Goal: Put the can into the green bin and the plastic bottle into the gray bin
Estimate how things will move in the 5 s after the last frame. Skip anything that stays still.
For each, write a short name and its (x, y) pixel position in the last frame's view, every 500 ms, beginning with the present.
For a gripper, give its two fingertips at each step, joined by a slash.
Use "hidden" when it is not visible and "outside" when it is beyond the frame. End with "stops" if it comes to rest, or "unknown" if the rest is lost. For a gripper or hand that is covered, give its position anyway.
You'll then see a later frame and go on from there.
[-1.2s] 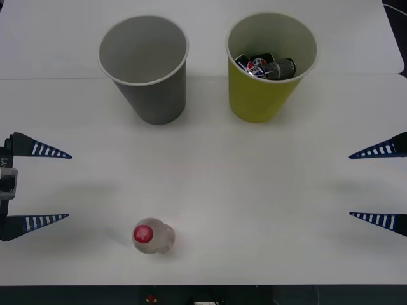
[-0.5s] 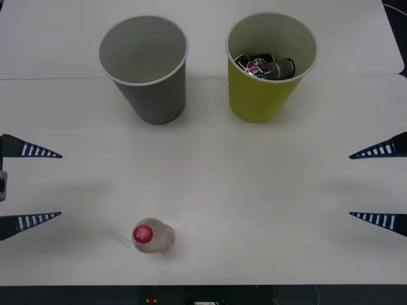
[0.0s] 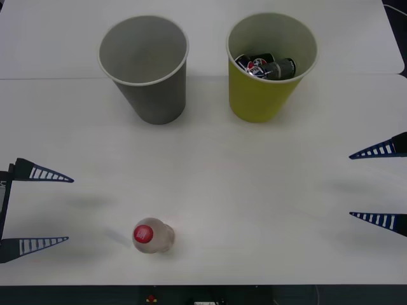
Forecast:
clear plastic bottle with red cap: (154, 236) (154, 236) (154, 236) (154, 236) (154, 236) (154, 236) (154, 234) (153, 229) (152, 212) (140, 190) (117, 166)
left gripper: (74, 181)/(69, 238) (93, 188)/(87, 243) (112, 195)/(105, 249) (130, 201)/(123, 254) (145, 206)/(138, 255) (160, 211)/(153, 257) (169, 215)/(164, 255) (165, 215)/(165, 242) (160, 200)/(164, 223) (148, 181)/(153, 200) (129, 157)/(134, 174)

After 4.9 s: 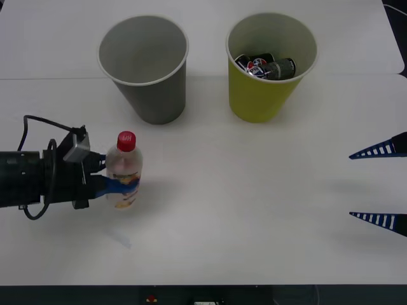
clear plastic bottle with red cap: (124, 173) (100, 145) (83, 114) (78, 59) (107, 33) (132, 23) (146, 44) (146, 83) (148, 87) (150, 89) (151, 91)
left gripper: (135, 164)/(140, 181) (113, 138)/(119, 154) (99, 108)/(104, 123) (99, 52)/(103, 67) (126, 23)/(130, 38) (147, 4)/(153, 23) (150, 1)/(163, 30) (130, 12)/(157, 45) (100, 41)/(117, 80) (80, 87)/(91, 134) (67, 122)/(74, 175)

